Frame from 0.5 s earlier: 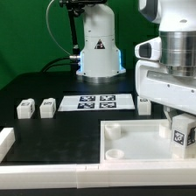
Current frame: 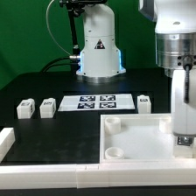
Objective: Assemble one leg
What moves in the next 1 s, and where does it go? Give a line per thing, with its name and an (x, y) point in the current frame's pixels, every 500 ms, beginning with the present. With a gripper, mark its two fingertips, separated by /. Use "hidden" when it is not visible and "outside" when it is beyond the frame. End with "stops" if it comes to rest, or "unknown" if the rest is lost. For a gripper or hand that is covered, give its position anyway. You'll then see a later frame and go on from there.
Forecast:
robot gripper: (181, 133)/(185, 143) (180, 132)/(184, 142) (177, 121)/(191, 143)

